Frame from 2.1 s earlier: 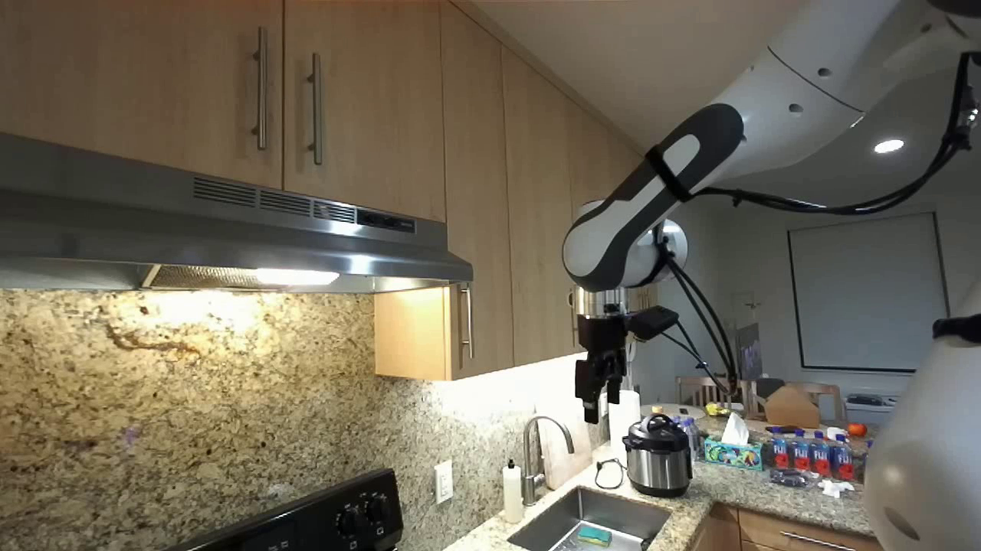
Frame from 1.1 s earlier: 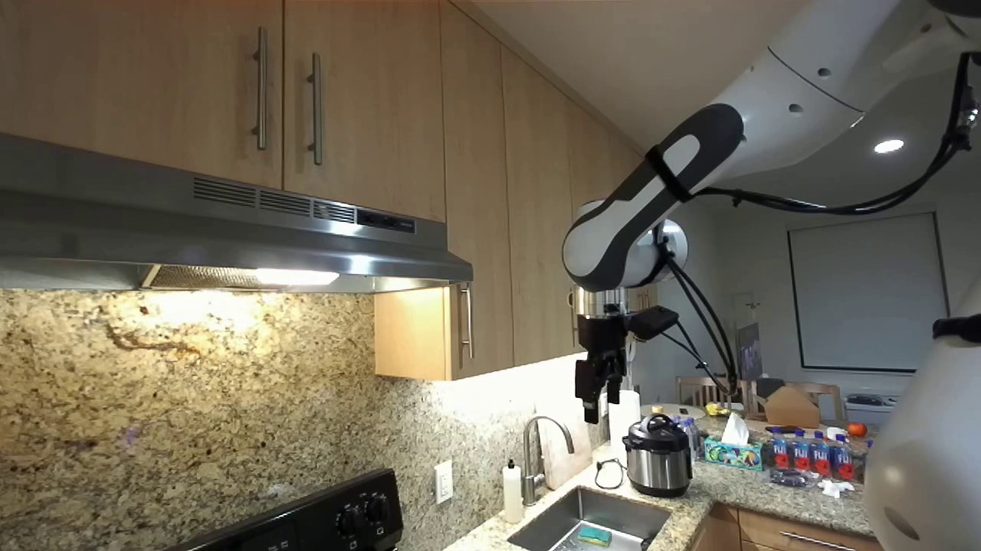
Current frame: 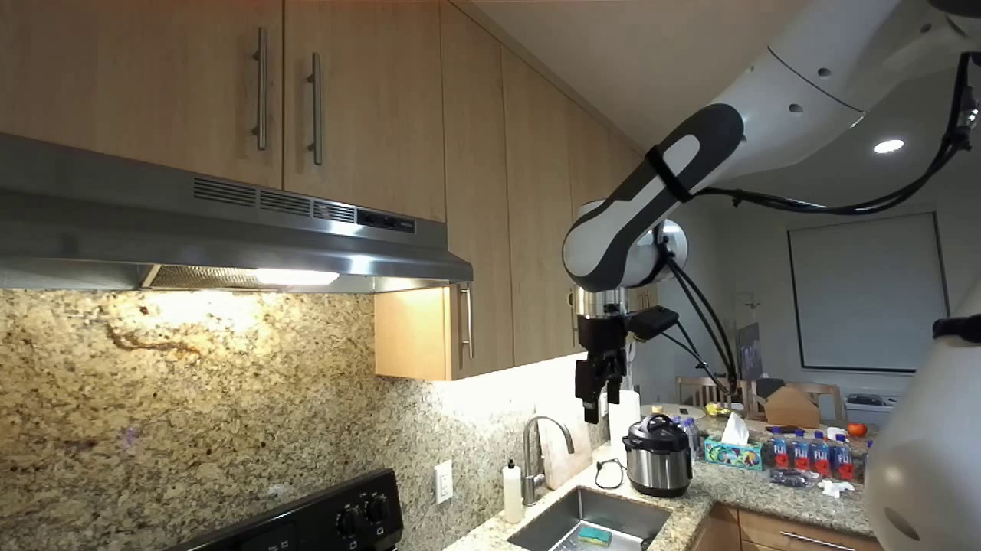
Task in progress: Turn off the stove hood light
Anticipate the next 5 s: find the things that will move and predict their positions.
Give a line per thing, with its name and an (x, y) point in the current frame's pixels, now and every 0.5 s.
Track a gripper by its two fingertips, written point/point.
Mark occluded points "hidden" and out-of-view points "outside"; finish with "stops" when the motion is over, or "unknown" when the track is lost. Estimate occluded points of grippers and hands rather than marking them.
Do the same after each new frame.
gripper: (614, 404)/(593, 422) (603, 394)/(581, 412) (593, 371)/(572, 389) (581, 310)/(564, 327) (527, 272)/(515, 291) (512, 257)/(501, 277) (511, 257)/(501, 278) (511, 257)/(501, 278) (506, 241)/(494, 261) (480, 216)/(466, 237) (469, 222)/(457, 243)

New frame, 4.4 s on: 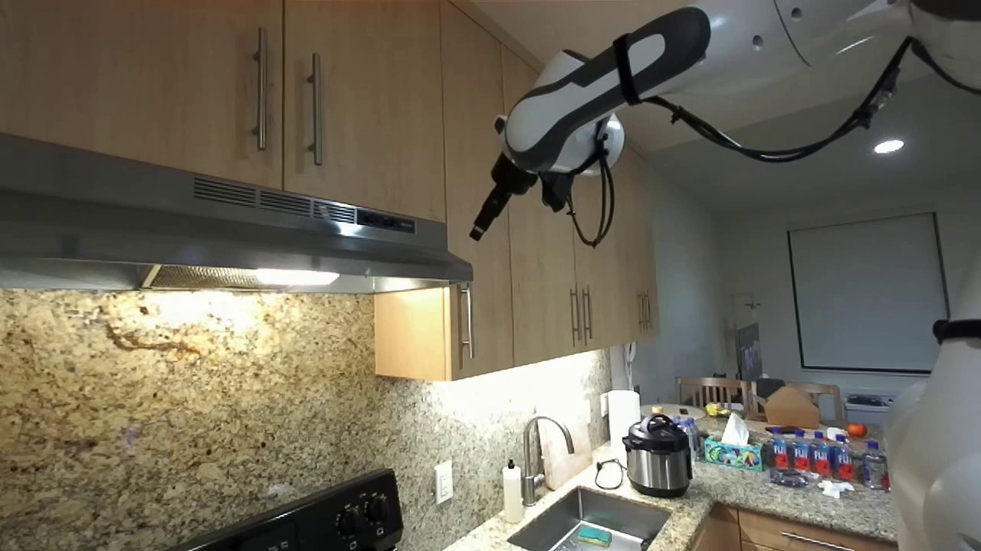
gripper: (488, 217)/(474, 237) (469, 222)/(457, 243) (461, 215)/(447, 237) (443, 199)/(424, 219) (424, 197)/(402, 214) (418, 206)/(396, 223) (418, 210)/(397, 227) (428, 208)/(405, 222) (455, 211)/(432, 223) (493, 224)/(473, 235) (525, 247)/(508, 257)

